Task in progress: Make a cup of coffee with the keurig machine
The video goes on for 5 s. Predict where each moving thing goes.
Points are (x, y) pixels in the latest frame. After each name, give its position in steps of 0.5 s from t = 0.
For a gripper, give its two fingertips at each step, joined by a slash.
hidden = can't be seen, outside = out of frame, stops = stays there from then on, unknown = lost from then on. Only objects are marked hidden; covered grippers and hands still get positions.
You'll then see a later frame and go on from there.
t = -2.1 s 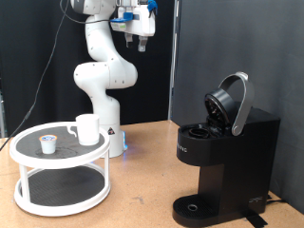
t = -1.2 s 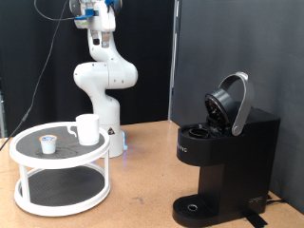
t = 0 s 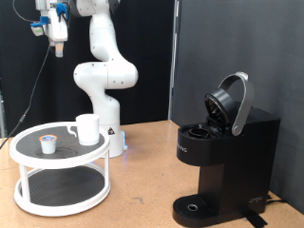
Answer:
white coffee pod with orange rim: (48, 144) (48, 144) (48, 144) (48, 144) (48, 144) (48, 144) (48, 144) (48, 144) (48, 142) (47, 135) (50, 120)
gripper: (55, 53)/(59, 56) (52, 61)/(56, 65) (47, 88)/(51, 93) (46, 110)/(50, 117) (46, 123)/(50, 130) (49, 130)/(53, 138) (49, 134)/(53, 141) (47, 136)/(52, 144) (48, 140)/(50, 144) (48, 131)/(49, 135) (46, 119)/(48, 122)

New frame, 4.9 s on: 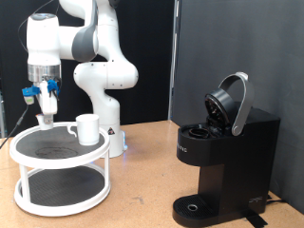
white coffee pod with orange rim: (45, 122) (67, 113) (83, 109) (111, 97) (122, 95) (147, 83) (172, 76) (185, 77) (189, 88) (192, 103) (193, 116)
gripper: (46, 118)/(47, 122) (67, 111)/(68, 114) (83, 107)/(84, 109) (109, 96)/(112, 99) (120, 92)/(123, 94) (144, 80)/(149, 82) (168, 74)/(174, 75) (179, 73)/(187, 75) (184, 86)/(191, 87) (188, 100)/(195, 102) (189, 112)/(196, 115)

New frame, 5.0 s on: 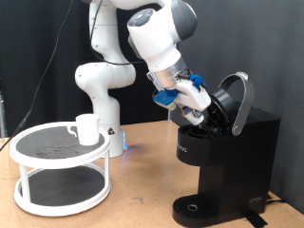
white coffee pod with orange rim: (193, 116) (194, 121) (197, 126) (198, 128) (199, 128) (199, 129) (199, 131) stops
gripper: (189, 112)/(196, 115) (190, 118)/(197, 121) (190, 121)/(199, 125) (189, 118)/(203, 125) (185, 106)/(201, 113) (182, 112)/(197, 120) (181, 116)/(196, 124) (183, 111)/(197, 117) (190, 87)/(204, 90) (193, 66)/(207, 66) (194, 60)/(208, 60)

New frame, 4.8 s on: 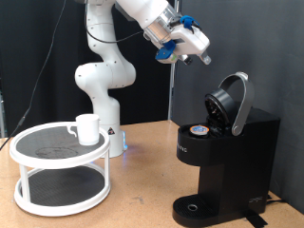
black coffee machine lid with silver handle: (229, 104) (229, 104) (229, 104) (229, 104) (229, 104) (229, 104) (228, 104) (224, 104) (219, 106) (213, 113) (209, 122)
gripper: (192, 63)/(206, 63) (206, 51)/(220, 50) (228, 48)/(244, 51) (247, 56)/(264, 59) (251, 60)/(264, 62) (249, 72)/(250, 72) (246, 75)/(246, 75) (234, 73)/(234, 73) (222, 74)/(222, 74) (201, 85)/(201, 85) (185, 106)/(185, 106)

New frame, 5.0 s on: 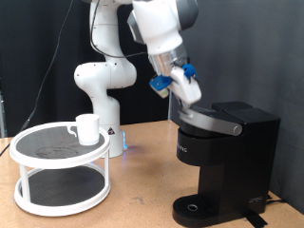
gripper: (185, 106)/(185, 106) (182, 121)/(182, 121) (183, 120)/(183, 120) (191, 97)/(191, 97) (191, 95)/(191, 95) (184, 90)/(184, 90) (176, 87)/(176, 87) (155, 80)/(155, 80) (141, 78)/(141, 78) (119, 72)/(119, 72) (96, 67)/(96, 67)

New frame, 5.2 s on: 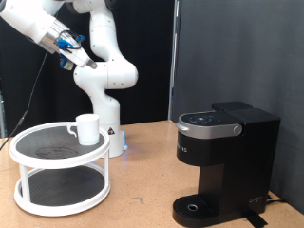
white mug: (87, 130) (87, 130) (87, 130) (87, 130) (87, 130) (87, 130) (87, 130) (87, 129) (87, 129) (86, 120) (85, 104)
gripper: (96, 67)/(96, 67) (84, 73)/(84, 73) (74, 76)/(74, 76) (69, 83)/(70, 86) (69, 99)/(70, 106) (71, 112)/(72, 121) (74, 120)/(75, 129) (75, 123)/(77, 129) (76, 127)/(76, 128) (76, 123)/(76, 123) (73, 104)/(73, 104)

